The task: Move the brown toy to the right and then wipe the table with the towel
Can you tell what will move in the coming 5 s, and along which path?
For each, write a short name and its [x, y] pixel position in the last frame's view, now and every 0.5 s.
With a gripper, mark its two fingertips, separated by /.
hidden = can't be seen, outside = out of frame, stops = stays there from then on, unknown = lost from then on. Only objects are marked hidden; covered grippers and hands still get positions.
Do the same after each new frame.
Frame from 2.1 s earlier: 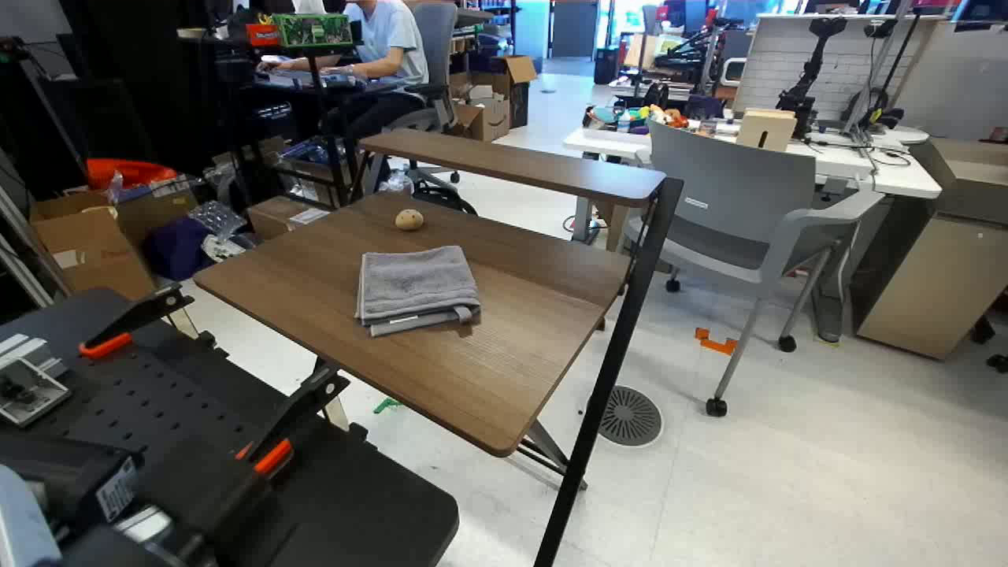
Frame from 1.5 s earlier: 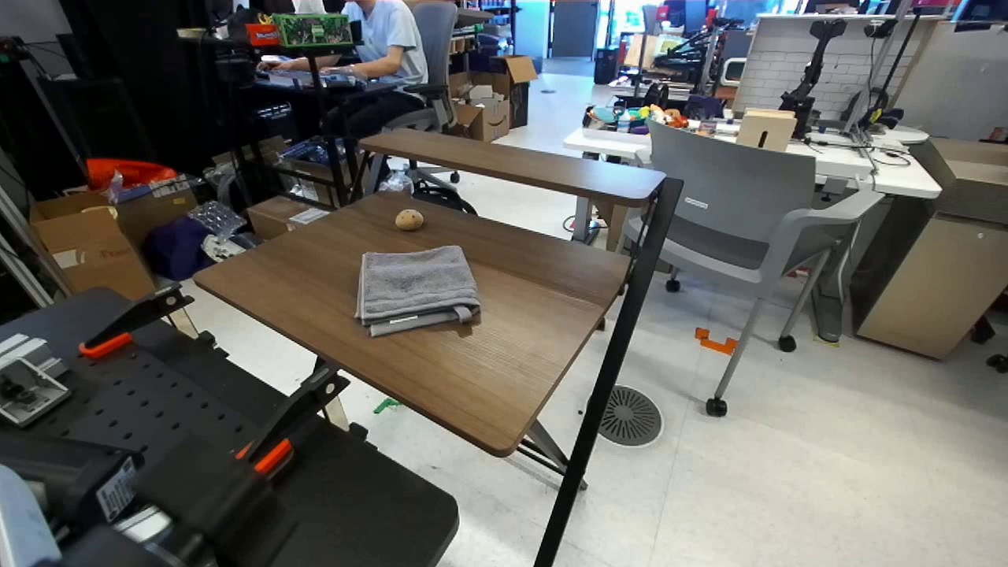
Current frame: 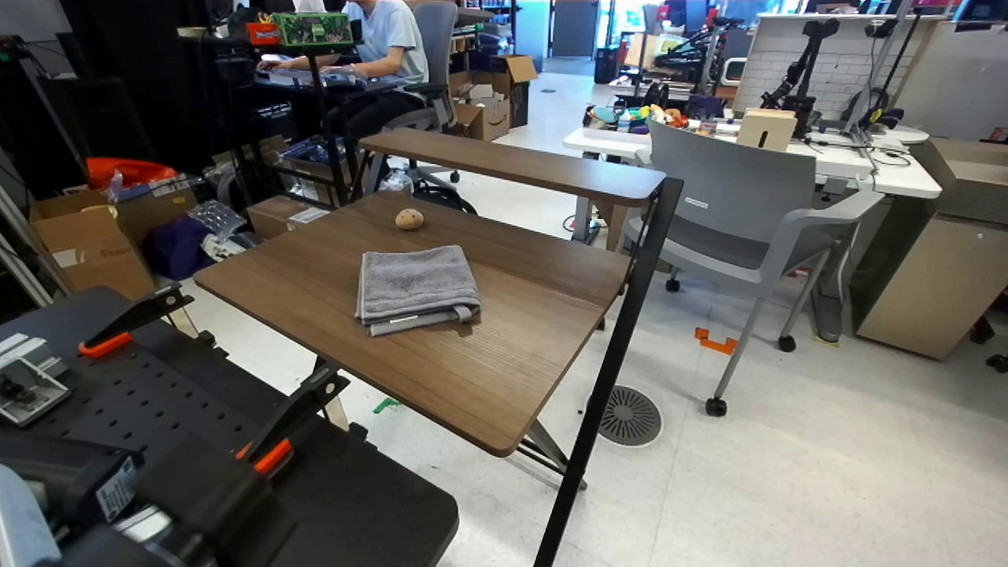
gripper: outside outside [406, 54]/[394, 43] [410, 53]/[403, 44] [400, 143]/[399, 135] [403, 163]/[400, 154] [414, 184]/[411, 170] [396, 219]/[392, 203] [412, 222]/[408, 202] [422, 240]/[419, 220] [408, 224]/[407, 210]

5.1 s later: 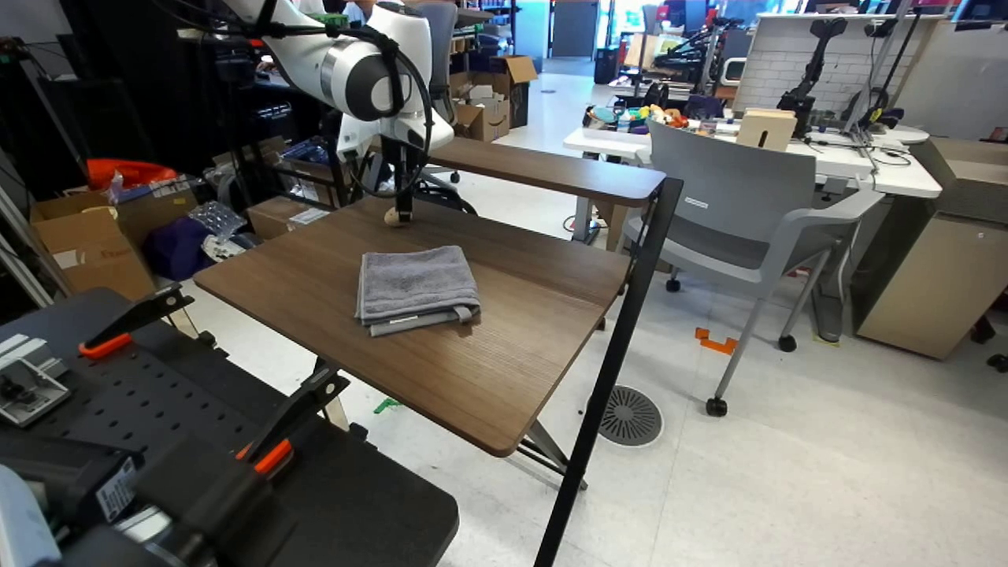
brown plush toy: [397, 217] [398, 217] [398, 217] [398, 217] [390, 216] [374, 213] stops
gripper: [406, 222]/[405, 206] [403, 211]/[398, 183] [401, 220]/[397, 192] [418, 234]/[416, 217] [421, 229]/[419, 218] [369, 218]/[362, 194] [395, 223]/[387, 196] [433, 234]/[421, 207] [435, 234]/[422, 207] [396, 217]/[381, 190] [390, 218]/[374, 192]

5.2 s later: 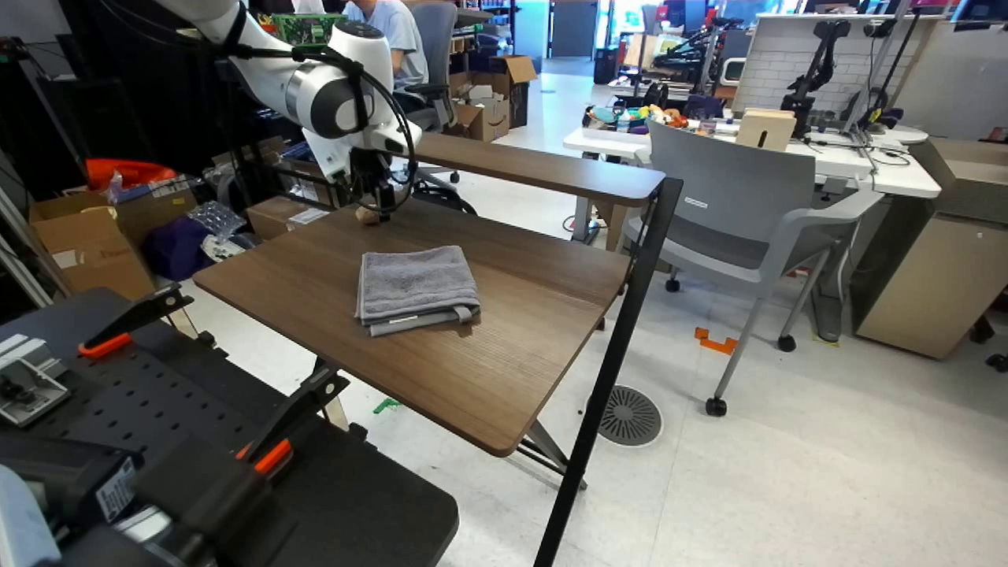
brown plush toy: [370, 214] [398, 210] [425, 206] [456, 204] [528, 243] [538, 256] [532, 263] [537, 273] stops
gripper: [386, 220]/[371, 194] [378, 229]/[366, 209] [384, 225]/[381, 218] [462, 216]/[460, 213] [534, 260]/[533, 257] [541, 277]/[541, 268] [545, 264]/[544, 234] [470, 225]/[462, 189] [407, 253]/[400, 219] [386, 288]/[377, 255] [383, 296]/[370, 266]

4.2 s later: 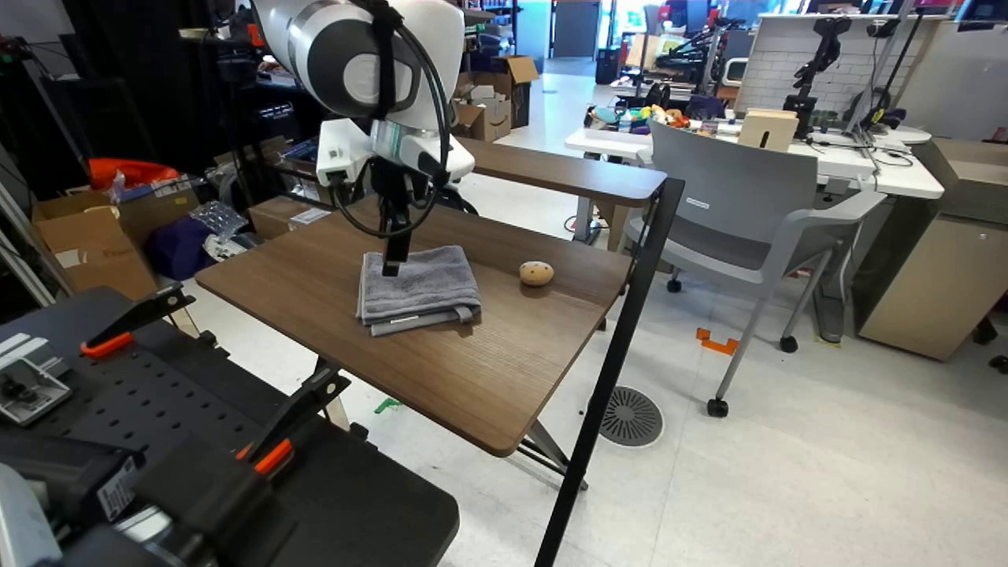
folded gray towel: [419, 288] [414, 284] [409, 280] [394, 263] [378, 245] [372, 238] [375, 238] [382, 239] [392, 236] [403, 230] [389, 232]
gripper: [390, 273]/[385, 240] [382, 298]/[370, 267] [383, 295]/[370, 265] [355, 262]/[347, 231] [349, 246]/[340, 215] [363, 208]/[354, 178] [381, 247]/[377, 222] [379, 258]/[376, 234] [432, 272]/[437, 247] [443, 264]/[450, 237] [367, 241]/[364, 214]

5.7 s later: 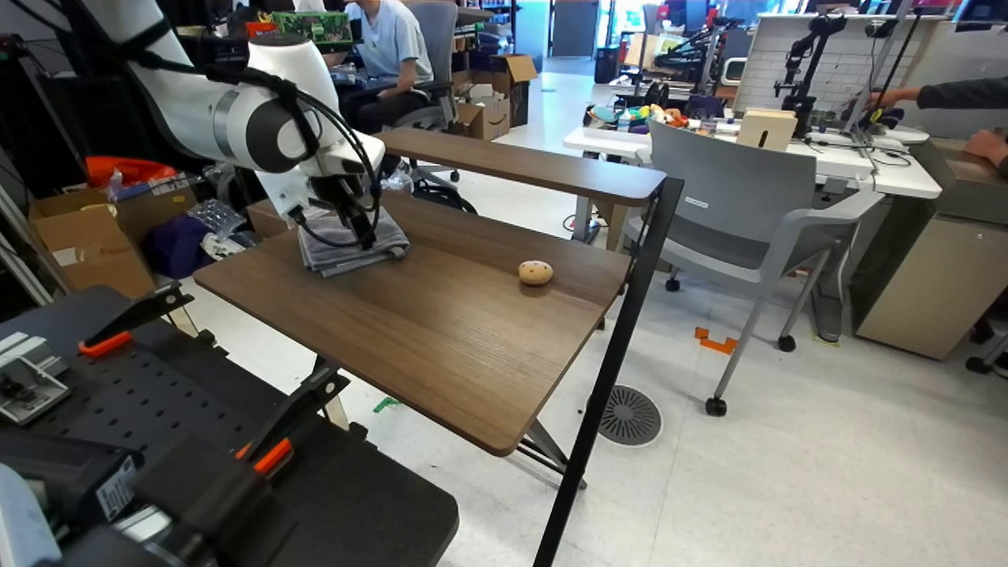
folded gray towel: [353, 239] [355, 243] [358, 246] [359, 249] [359, 249] [358, 249] [330, 250] [308, 260] [336, 279] [361, 287] [372, 295]
gripper: [368, 251]/[349, 227] [364, 273]/[340, 244] [335, 269]/[311, 244] [348, 215]/[325, 192] [363, 255]/[348, 238] [364, 255]/[349, 238] [337, 273]/[318, 257] [318, 282]/[293, 268] [346, 305]/[329, 291] [364, 307]/[352, 290] [367, 309]/[358, 292]

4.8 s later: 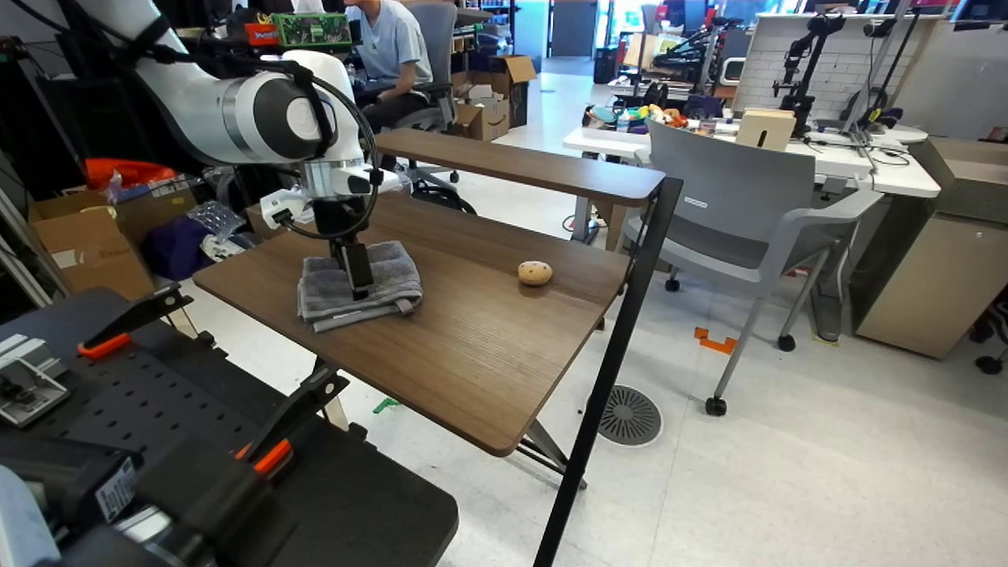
folded gray towel: [361, 287] [390, 309] [419, 331] [445, 348] [438, 306] [431, 263] [373, 236] [400, 240] [435, 259] [372, 271] [328, 280]
gripper: [365, 306]/[352, 290] [394, 331]/[392, 310] [448, 380]/[462, 352] [429, 364]/[441, 339] [371, 293]/[384, 271] [420, 275]/[437, 252] [360, 252]/[372, 229] [372, 258]/[383, 233] [435, 288]/[447, 261] [357, 298]/[360, 273] [341, 314]/[341, 295]

